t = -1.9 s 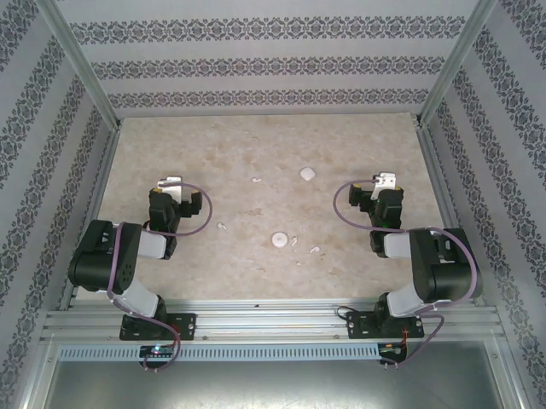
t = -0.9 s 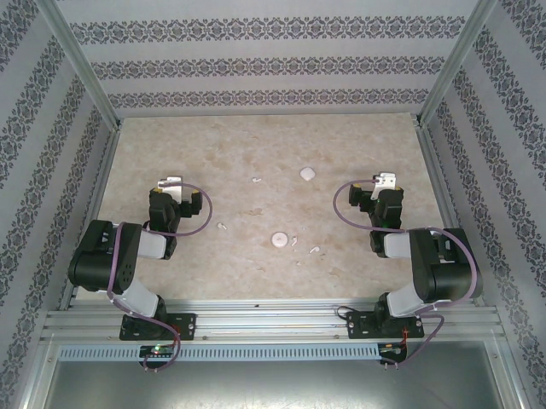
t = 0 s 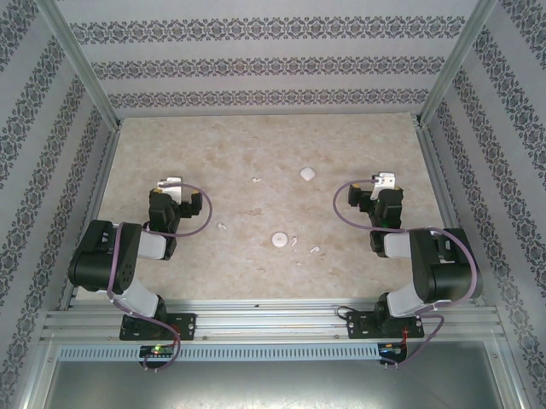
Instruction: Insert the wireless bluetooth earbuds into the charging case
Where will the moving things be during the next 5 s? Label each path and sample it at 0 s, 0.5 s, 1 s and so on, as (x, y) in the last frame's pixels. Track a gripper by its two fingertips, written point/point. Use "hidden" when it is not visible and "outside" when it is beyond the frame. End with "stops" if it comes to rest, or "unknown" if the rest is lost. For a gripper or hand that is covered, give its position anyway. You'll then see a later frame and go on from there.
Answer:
round white charging case: (279, 239) (279, 239) (279, 239) (279, 239) (279, 239) (280, 237) (281, 237) (280, 230) (280, 222) (282, 217) (283, 212)
robot's left gripper: (164, 189)/(194, 190) (156, 179)/(188, 179) (206, 192)/(230, 201) (262, 226)/(278, 248) (267, 235)/(281, 257) (272, 234)/(281, 248) (274, 235)/(280, 245) (275, 234)/(281, 243) (276, 219)/(282, 228) (276, 214)/(283, 222) (277, 212)/(283, 220)
robot's right gripper: (357, 184)/(387, 187) (350, 169)/(381, 172) (304, 204)/(333, 203) (302, 205)/(330, 207) (311, 207)/(337, 215) (310, 209)/(334, 216) (306, 211)/(325, 218) (298, 211)/(312, 220) (291, 208)/(303, 217) (283, 213)/(292, 219) (283, 214)/(285, 216)

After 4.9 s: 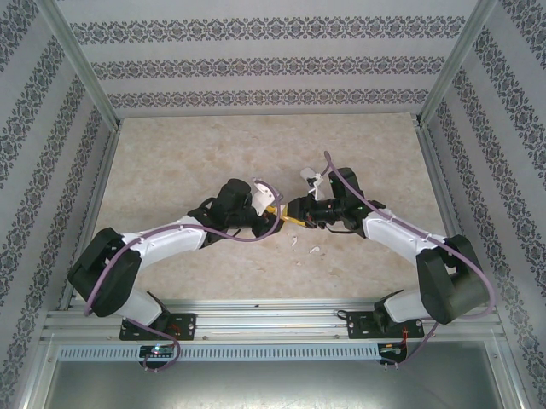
round white charging case: (282, 214) (283, 205) (275, 199) (269, 198) (266, 197) (260, 199) (238, 197) (207, 200) (196, 205) (198, 208) (214, 213)
robot's left gripper: (278, 212)/(284, 219) (268, 202)/(280, 215) (264, 199)/(270, 209) (268, 202)/(270, 206) (268, 203)/(268, 205) (260, 205)/(261, 207) (242, 202)/(245, 205) (202, 207)/(207, 209) (193, 210)/(198, 212) (196, 215)/(201, 217) (208, 218)/(212, 220)
robot's right gripper: (283, 214)/(287, 217) (286, 207)/(288, 208) (281, 198)/(283, 197) (272, 203)/(273, 202) (270, 203)/(273, 199) (261, 191)/(265, 190) (264, 184)/(273, 185) (231, 214)/(241, 212) (212, 222)/(222, 217) (219, 228)/(227, 223) (228, 226)/(231, 225)

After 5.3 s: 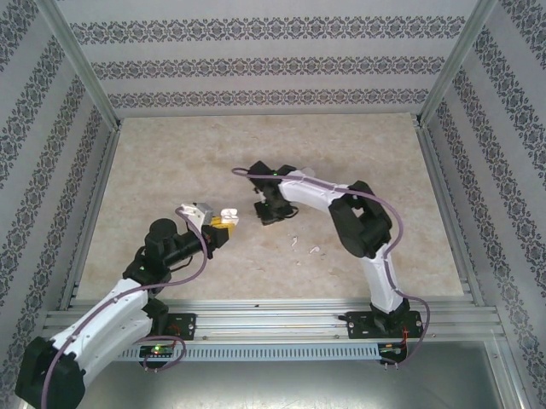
round white charging case: (229, 217) (241, 215) (241, 214) (240, 214) (240, 214) (240, 214) (244, 211) (246, 208) (247, 203) stops
white earbud: hidden (283, 224) (283, 224) (282, 223) (282, 223) (282, 223) hidden hidden (247, 194) (244, 197) (243, 198)
robot's left gripper: (228, 221)/(231, 224) (240, 218)/(243, 222) (239, 217)/(242, 220) (239, 218)/(242, 222) (239, 219)/(241, 222) (239, 219)/(241, 222) (242, 218)/(244, 222) (247, 209)/(249, 213) stops
robot's right gripper: (268, 222)/(271, 222) (280, 223)/(288, 222) (280, 217)/(289, 216) (279, 218)/(289, 218) (280, 223)/(288, 223) (281, 221)/(283, 221) (280, 203)/(281, 203) (274, 181)/(275, 180) (251, 192)/(251, 191) (247, 195)/(247, 194) (245, 197)/(246, 196)

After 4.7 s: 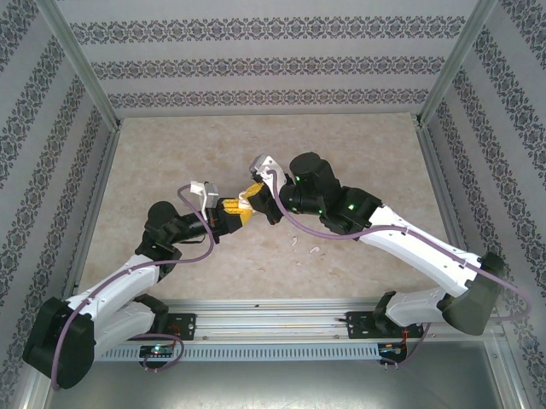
round white charging case: (247, 203) (246, 202) (245, 201) (242, 199) (238, 199) (235, 202) stops
white earbud: (243, 197) (243, 199) hidden hidden (236, 201) (234, 204) stops
robot's left gripper: (248, 206)/(250, 210) (248, 205)/(250, 209) (248, 204)/(249, 208) (244, 203)/(246, 207) (237, 202)/(239, 206) (235, 207)/(237, 211) stops
robot's right gripper: (247, 195)/(247, 195) (244, 199)/(245, 198) (239, 205)/(246, 194) (237, 192)/(247, 180) (260, 164)/(273, 160) (246, 168)/(257, 166) (242, 173)/(253, 169) (246, 181)/(256, 177) (251, 182)/(259, 178) (253, 181)/(257, 179) (254, 178)/(258, 177)

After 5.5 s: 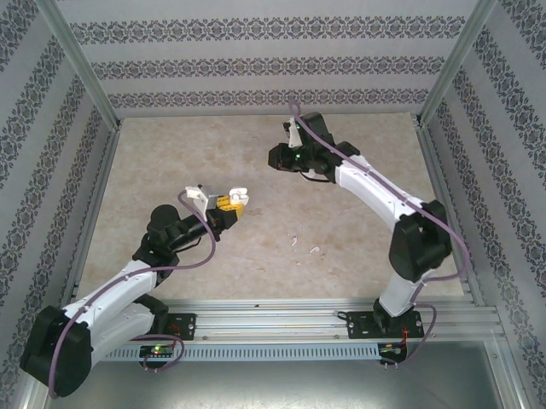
round white charging case: (239, 197) (240, 181) (234, 179) (232, 185) (231, 190) (236, 179) (238, 178) (238, 178) (239, 181) (242, 183) (244, 185)
white earbud: (236, 198) (237, 182) (231, 181) (230, 186) (229, 191) (234, 181) (235, 180) (235, 180) (237, 183) (239, 186) (241, 187)
robot's left gripper: (238, 201)/(241, 204) (239, 185)/(242, 189) (234, 184)/(237, 187) (229, 194)/(232, 197) (231, 194)/(234, 197) (236, 184)/(239, 187) (237, 182)/(241, 186) (239, 183)/(242, 186) (239, 184)/(244, 189) (240, 187)/(247, 197) (243, 188)/(247, 194)
robot's right gripper: (269, 160)/(273, 161) (268, 157)/(271, 158) (267, 189)/(271, 192) (265, 221)/(274, 225) (267, 191)/(280, 198) (257, 174)/(266, 187) (246, 173)/(252, 186) (240, 177)/(244, 185) (241, 179)/(243, 184) (246, 182)/(249, 185) (247, 185)/(250, 188)

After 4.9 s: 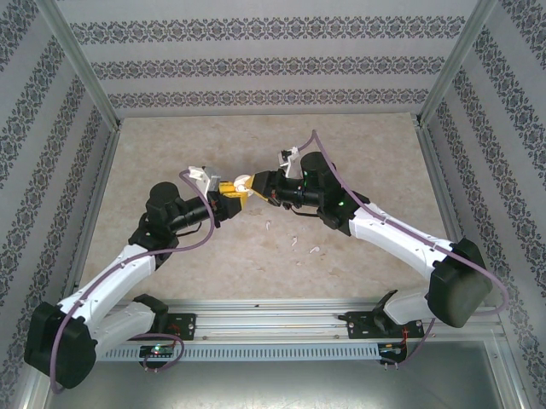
round white charging case: (244, 185) (244, 184) (242, 188) (238, 194) (233, 202) (232, 207) (232, 208) (232, 207) (234, 203) (236, 196) (235, 191)
white earbud: (241, 187) (241, 187) (239, 191) (236, 196) (230, 205) (229, 210) (229, 210) (230, 210) (231, 205) (234, 197) (233, 193)
white earbud: (268, 224) (268, 224) (268, 224) (268, 224) (268, 224) (268, 224) (268, 224) (269, 225) hidden (251, 185) (241, 187)
robot's left gripper: (242, 188)/(247, 195) (245, 189)/(247, 192) (244, 190)/(245, 193) (239, 198)/(241, 201) (233, 206)/(235, 209) (232, 212)/(234, 214) (232, 213)/(234, 215) (232, 213)/(235, 215) (235, 208)/(237, 210) (237, 199)/(239, 201) (237, 195)/(239, 198)
robot's right gripper: (247, 185)/(250, 188) (247, 185)/(250, 187) (252, 181)/(259, 188) (277, 193)/(288, 199) (261, 219)/(271, 220) (266, 225)/(274, 225) (266, 224)/(272, 224) (272, 223)/(275, 223) (267, 187)/(269, 187) (251, 180)/(252, 180) (243, 187)/(244, 186)

